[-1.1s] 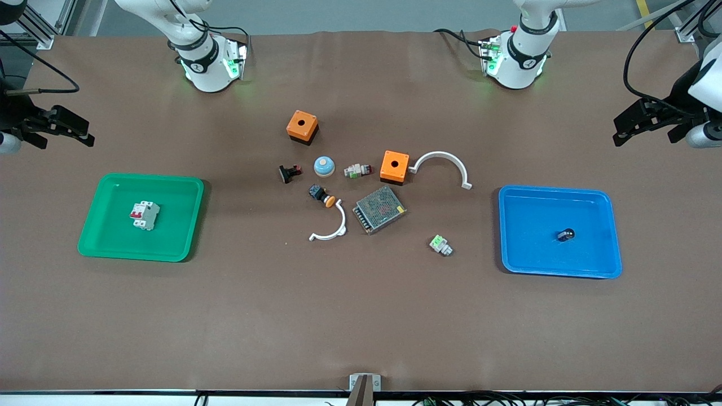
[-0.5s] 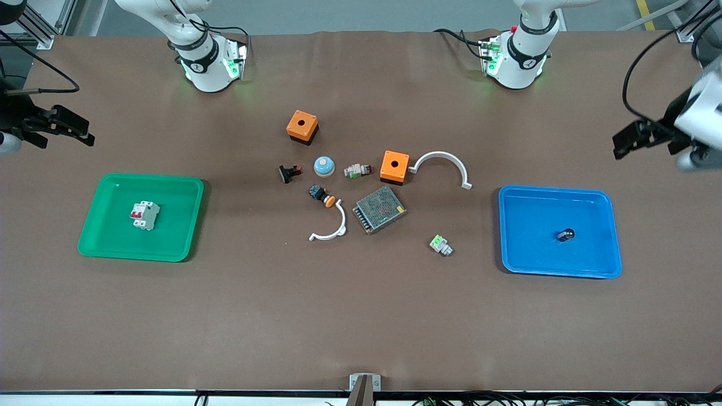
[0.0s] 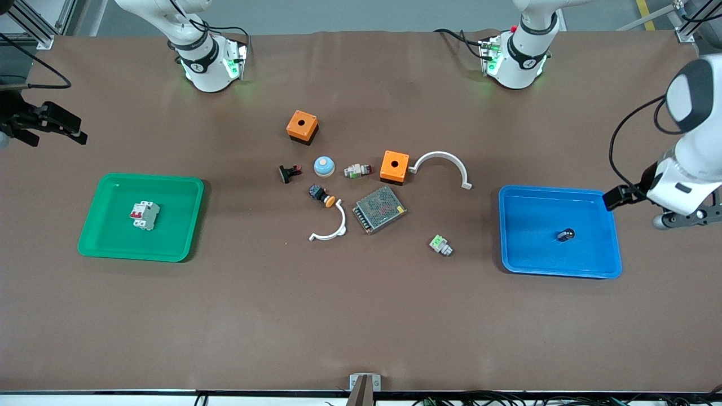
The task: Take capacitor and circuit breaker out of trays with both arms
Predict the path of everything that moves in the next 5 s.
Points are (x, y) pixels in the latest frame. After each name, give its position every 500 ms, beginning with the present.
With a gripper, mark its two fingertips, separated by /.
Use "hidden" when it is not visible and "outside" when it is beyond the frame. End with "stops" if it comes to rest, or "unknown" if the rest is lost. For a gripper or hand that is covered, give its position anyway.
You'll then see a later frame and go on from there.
white and red circuit breaker: (144, 214) (144, 214) (144, 214) (144, 214) (145, 215) (168, 217) (228, 222) (273, 223) (289, 221) (293, 224) (297, 220)
small black capacitor: (565, 235) (565, 235) (565, 235) (565, 235) (557, 234) (499, 222) (438, 205) (430, 203) stops
robot's left gripper: (609, 208)/(649, 201) (578, 233)/(608, 227) (560, 239)/(584, 233) (558, 238)/(574, 235) (557, 242)/(567, 240) (495, 230)/(505, 226) (431, 207)/(440, 202) (428, 206)/(440, 200) (444, 229)/(469, 213) (537, 244)/(572, 224) (607, 198)/(654, 185)
robot's right gripper: (40, 143)/(84, 141) (54, 189)/(91, 192) (90, 213)/(121, 217) (126, 213)/(153, 216) (139, 213)/(152, 215) (147, 215)/(159, 216) (230, 218)/(243, 220) (273, 219)/(285, 221) (287, 216)/(298, 218) (290, 218)/(305, 220) (261, 228)/(292, 232)

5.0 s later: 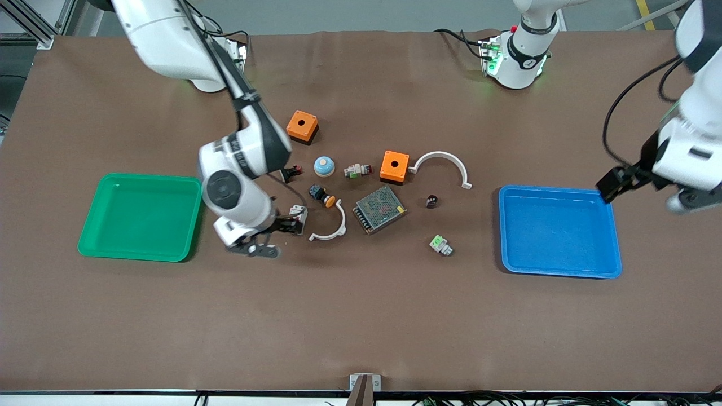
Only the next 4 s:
robot's left gripper: (606, 199)/(653, 186) (639, 152)/(691, 142) (620, 145)/(670, 139) (616, 146)/(665, 141) stops
robot's right gripper: (262, 228)/(293, 232) (153, 226)/(188, 227) (86, 202)/(125, 202) (53, 197)/(94, 198) (56, 192)/(96, 192) (50, 162)/(92, 161) (47, 146)/(89, 145) (43, 147)/(86, 146) (40, 149)/(84, 149)

